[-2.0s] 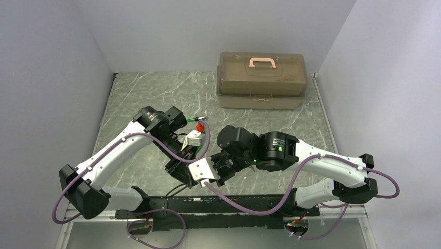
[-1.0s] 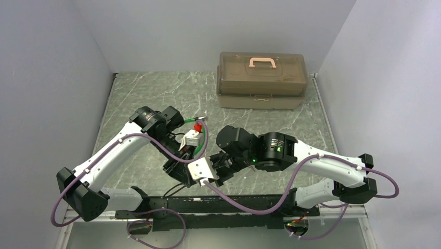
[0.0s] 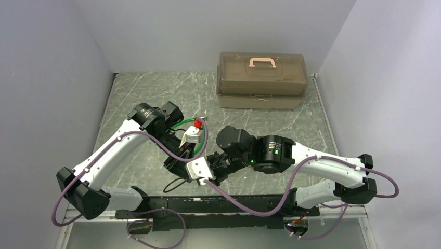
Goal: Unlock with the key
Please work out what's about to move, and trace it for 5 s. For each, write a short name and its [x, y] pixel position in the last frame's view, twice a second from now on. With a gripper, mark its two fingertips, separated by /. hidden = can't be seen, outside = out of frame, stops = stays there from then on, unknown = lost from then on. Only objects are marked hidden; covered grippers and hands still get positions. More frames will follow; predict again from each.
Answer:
black cable lock with key: [178, 182] [179, 186] [177, 190] stops
robot's left gripper: [194, 176]/[192, 181] [194, 181]/[190, 186] [191, 185]/[187, 190] stops
robot's right gripper: [195, 177]/[195, 177] [200, 173]/[200, 173] [202, 172]/[202, 172] [203, 180]/[203, 180] [202, 185]/[202, 185] [200, 184]/[200, 184] [197, 185]/[197, 185] [196, 186]/[196, 186] [197, 184]/[197, 184] stops

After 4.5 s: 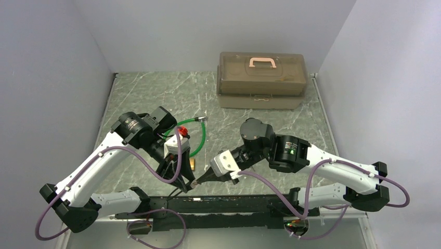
black cable lock with key: [178, 191] [178, 191] [178, 189] [179, 187] [179, 185] [179, 183] [180, 180] [180, 179] [180, 183] [183, 178] [184, 175]
robot's left gripper: [193, 185]/[188, 190] [193, 185]/[188, 190] [192, 185]/[187, 190] [193, 181]/[188, 187] [193, 179]/[189, 185] [194, 177]/[190, 183] [195, 175]/[190, 181] [195, 174]/[191, 180] [194, 178]/[188, 184] [198, 172]/[194, 177] [198, 169]/[194, 175]
robot's right gripper: [197, 181]/[197, 181] [197, 181]/[197, 181] [196, 182]/[196, 182] [196, 181]/[196, 181] [193, 179]/[193, 179] [196, 176]/[196, 176] [197, 175]/[197, 175] [203, 177]/[195, 159] [205, 170]/[197, 151] [204, 177]/[195, 160] [197, 173]/[195, 168]

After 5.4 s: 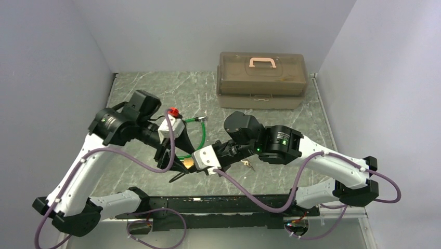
black cable lock with key: [185, 172] [184, 164] [183, 156] [182, 154] [180, 151] [174, 146] [175, 146] [176, 146] [178, 147] [176, 150] [175, 152]
robot's left gripper: [196, 156]/[189, 172] [189, 144]/[185, 169] [192, 149]/[191, 163] [192, 150]/[189, 170] [190, 154]/[189, 164] [187, 141]/[188, 150] [187, 140]/[189, 149] [189, 146]/[189, 155] [185, 141]/[186, 161] [182, 139]/[183, 161] [185, 146]/[185, 154]
robot's right gripper: [196, 168]/[195, 166] [195, 162]/[194, 159] [189, 155]/[189, 152] [187, 154]/[187, 150] [186, 155]/[186, 152] [198, 150]/[200, 134] [191, 151]/[193, 135] [188, 149]/[188, 138] [186, 144]/[186, 142] [187, 148]/[187, 145] [185, 149]/[185, 147]

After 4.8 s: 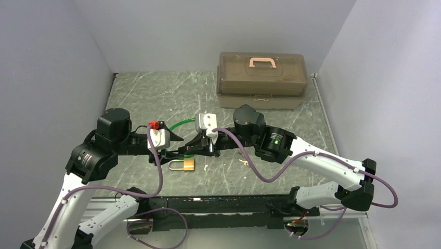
black cable lock with key: [175, 152] [174, 152] [173, 152] [172, 152] [172, 152] [171, 151] [171, 151] [171, 151] [168, 150] [162, 144] [157, 132]
robot's left gripper: [183, 141]/[184, 155] [186, 150]/[186, 156] [184, 151]/[184, 156] [185, 151]/[185, 156] [185, 150]/[185, 155] [185, 149]/[186, 154] [185, 149]/[186, 154] [185, 150]/[185, 155] [184, 149]/[185, 154] [177, 142]/[178, 147] [173, 132]/[174, 137]
robot's right gripper: [185, 150]/[185, 147] [184, 149]/[183, 147] [182, 150]/[181, 148] [180, 151]/[180, 149] [187, 149]/[186, 137] [191, 149]/[191, 145] [190, 149]/[189, 146] [187, 148]/[187, 144] [185, 147]/[185, 147] [178, 141]/[178, 141] [176, 134]/[176, 134]

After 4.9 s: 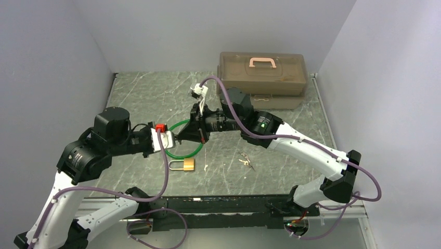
black cable lock with key: [156, 133] [157, 129] [155, 127] [159, 128] [167, 137] [173, 144] [173, 146] [174, 147] [174, 145] [174, 143] [176, 139]
robot's left gripper: [174, 136]/[175, 141] [174, 124]/[175, 128] [175, 120]/[176, 124] [176, 120]/[177, 124] [186, 136]/[187, 141] [192, 144]/[192, 149] [191, 143]/[192, 148] [190, 136]/[191, 160] [177, 131]/[180, 146] [177, 141]/[177, 141] [174, 126]/[179, 156]
robot's right gripper: [177, 137]/[177, 137] [178, 128]/[178, 128] [178, 129]/[179, 129] [193, 130]/[197, 122] [203, 146]/[205, 118] [191, 158]/[189, 136] [190, 158]/[188, 141] [188, 148]/[187, 147] [196, 146]/[196, 144] [194, 142]/[194, 140] [194, 141]/[194, 139]

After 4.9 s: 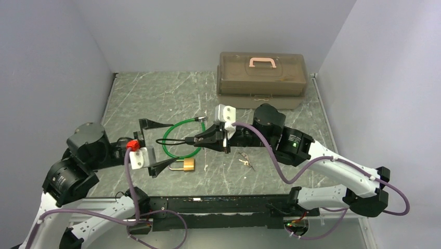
black cable lock with key: [176, 141] [170, 122] [163, 118] [158, 121] [157, 120] [157, 122] [158, 123] [158, 124] [159, 125] [166, 121] [170, 119]
robot's left gripper: [174, 126]/[179, 156] [161, 123]/[170, 149] [163, 119]/[167, 126] [163, 116]/[169, 129] [167, 121]/[167, 121] [167, 124]/[167, 124] [167, 126]/[167, 126] [167, 127]/[167, 127] [167, 128]/[167, 128] [161, 127]/[162, 132] [162, 121]/[169, 152]
robot's right gripper: [194, 141]/[194, 139] [189, 119]/[190, 118] [182, 118]/[182, 117] [179, 121]/[179, 120] [177, 125]/[179, 120] [171, 130]/[179, 106] [175, 134]/[182, 111] [174, 132]/[177, 122] [176, 131]/[177, 128] [187, 133]/[188, 130] [204, 120]/[205, 118]

